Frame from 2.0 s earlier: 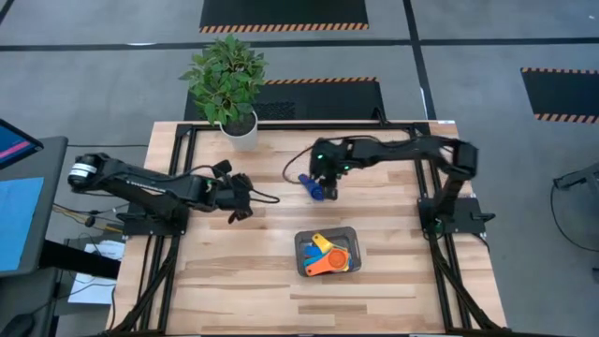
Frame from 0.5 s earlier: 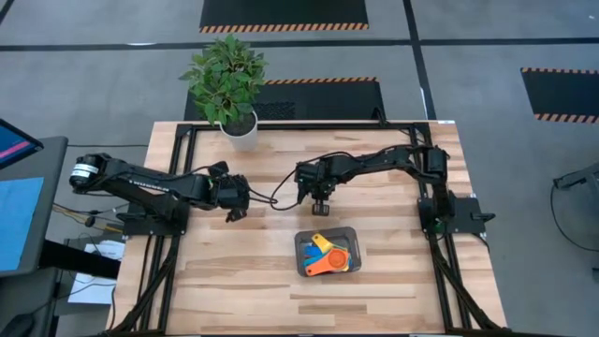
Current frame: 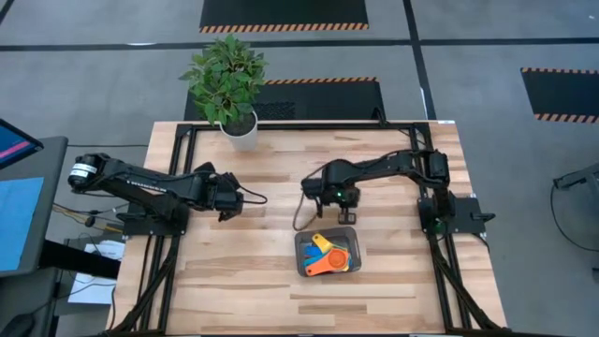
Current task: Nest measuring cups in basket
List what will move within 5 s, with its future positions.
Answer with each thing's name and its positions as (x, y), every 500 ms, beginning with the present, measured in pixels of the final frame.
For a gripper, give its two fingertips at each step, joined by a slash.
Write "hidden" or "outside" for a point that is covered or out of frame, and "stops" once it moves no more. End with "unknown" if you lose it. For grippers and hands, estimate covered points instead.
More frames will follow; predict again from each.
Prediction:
dark blue measuring cup: hidden hidden (328, 241) (321, 245) (327, 244) (332, 243) (334, 241) (333, 242) (334, 246) (337, 251) (339, 254)
robot's right gripper: (353, 202)/(353, 201) (356, 219)/(356, 219) (339, 260)/(339, 259) (331, 264)/(331, 263) (334, 266)/(334, 265) (334, 265)/(334, 265) (337, 265)/(338, 264) (338, 267)/(339, 263) (341, 271)/(343, 262) (342, 276)/(344, 265) (342, 265)/(345, 256)

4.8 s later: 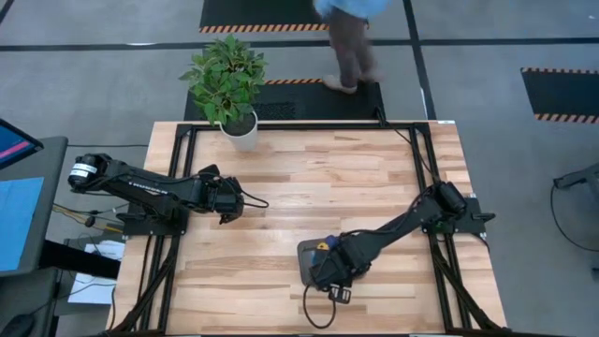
dark blue measuring cup: (338, 252) (341, 258) hidden hidden hidden hidden hidden hidden (335, 268) stops
robot's right gripper: (340, 278)/(342, 268) (342, 240)/(345, 234) (333, 246)/(335, 241) (333, 255)/(334, 249) (325, 267)/(326, 262) (317, 275)/(317, 269) (324, 290)/(325, 285) (324, 294)/(324, 293) (316, 298)/(316, 296) (326, 296)/(326, 293) (328, 292)/(328, 290)

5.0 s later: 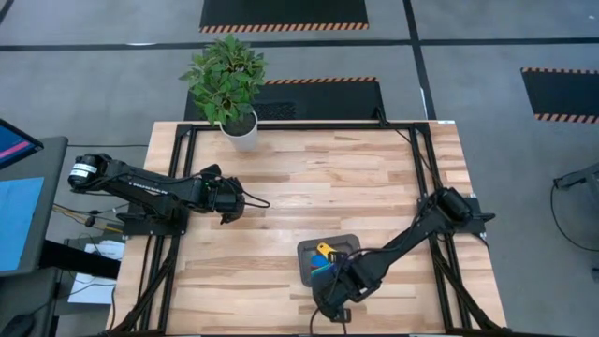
robot's right gripper: (328, 292)/(328, 290) (325, 287)/(325, 286) (328, 294)/(328, 293) (322, 277)/(322, 277) (317, 266)/(317, 266) (319, 276)/(319, 275) (343, 247)/(343, 247) (342, 243)/(342, 242) (339, 245)/(339, 245) (339, 244)/(339, 244) (335, 247)/(335, 247)

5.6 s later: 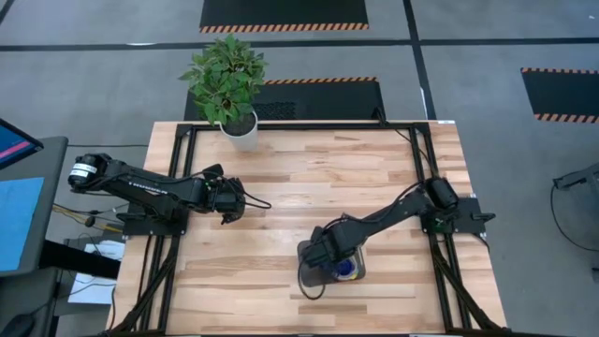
dark blue measuring cup: (337, 269) (338, 271) (338, 276) (338, 281) (338, 282) (338, 283) (341, 280) (343, 277) (344, 276) (349, 280) (349, 280)
gray mesh basket: (331, 260) (331, 262) (331, 266) (331, 269) (331, 271) (331, 272) (334, 269) (337, 267) (338, 266) stops
yellow measuring cup: (337, 265) (338, 268) (337, 272) (336, 275) (336, 277) (337, 278) (339, 275) (342, 273) (343, 272) stops
robot's left gripper: (232, 187)/(234, 192) (233, 187)/(235, 192) (233, 187)/(235, 192) (233, 187)/(235, 192) (268, 227)/(267, 233) (273, 276)/(272, 283) (304, 299)/(303, 306) (309, 291)/(308, 297) (308, 281)/(308, 287) (309, 290)/(309, 296) (317, 305)/(316, 311)
robot's right gripper: (339, 246)/(339, 245) (337, 250)/(337, 248) (328, 258)/(329, 257) (322, 271)/(322, 271) (322, 270)/(322, 269) (321, 268)/(321, 267) (321, 267)/(321, 265) (320, 270)/(320, 268) stops

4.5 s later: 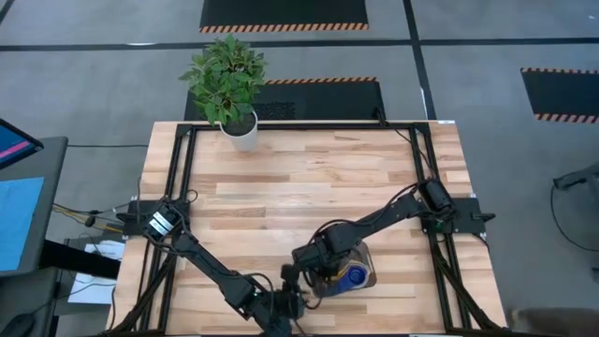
dark blue measuring cup: (349, 280) (349, 280) (349, 280) (350, 279) (351, 278) (351, 278) (350, 279) (345, 280) (323, 263) (310, 252) (308, 250)
gray mesh basket: (342, 269) (342, 269) (342, 269) (342, 269) (343, 269) (343, 269) (343, 269) (339, 269) (319, 254) (306, 242) (305, 241)
orange measuring cup: hidden hidden hidden hidden hidden hidden (349, 276) (345, 276) (323, 260) (310, 250) (308, 248)
yellow measuring cup: (347, 275) (347, 275) (347, 275) (349, 276) (350, 276) hidden hidden hidden hidden hidden (309, 250)
robot's left gripper: (309, 290)/(309, 296) (317, 305)/(316, 311) (318, 294)/(317, 297) (314, 288)/(314, 291) (308, 306)/(307, 309) (286, 285)/(286, 288) (289, 268)/(289, 271) (303, 266)/(303, 269) (287, 247)/(287, 249) (268, 233)/(268, 235) (252, 221)/(252, 224)
robot's right gripper: (325, 274)/(325, 273) (324, 272)/(324, 271) (327, 275)/(327, 274) (335, 282)/(335, 281) (330, 275)/(330, 273) (360, 274)/(360, 273) (382, 269)/(382, 268) (377, 263)/(377, 263) (350, 255)/(350, 254) (336, 239)/(337, 238) (338, 237)/(338, 236)

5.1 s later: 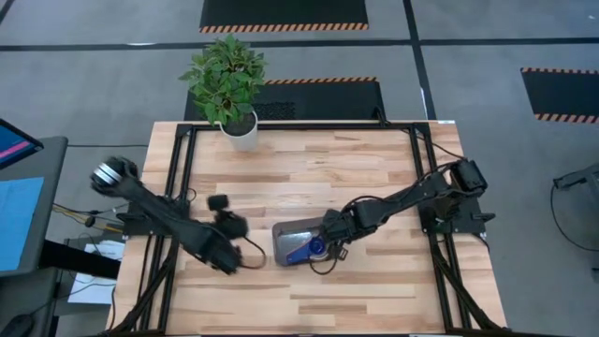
dark blue measuring cup: (308, 250) (308, 250) (308, 250) (305, 256) (303, 256) (299, 258) stops
gray mesh basket: (305, 241) (305, 241) (305, 242) (301, 246) (299, 248) (295, 250) stops
orange measuring cup: (308, 248) (308, 248) (308, 249) (305, 254) (303, 255) (299, 257) stops
yellow measuring cup: (309, 250) (309, 250) (309, 250) (306, 256) (304, 257) (300, 259) stops
robot's left gripper: (242, 216)/(242, 219) (231, 207)/(232, 210) (234, 209)/(235, 212) (233, 209)/(235, 212) (233, 209)/(235, 212) (234, 209)/(235, 211) (234, 209)/(234, 212) (233, 216)/(234, 219) (234, 217)/(234, 220) (223, 221)/(222, 224) (226, 214)/(225, 217)
robot's right gripper: (339, 236)/(339, 235) (338, 233)/(338, 232) (328, 216)/(329, 215) (329, 228)/(329, 227) (328, 245)/(328, 244) (327, 260)/(327, 258) (335, 267)/(336, 265) (332, 269)/(331, 267) (370, 249)/(368, 246) (383, 247)/(381, 245) (381, 240)/(380, 239)

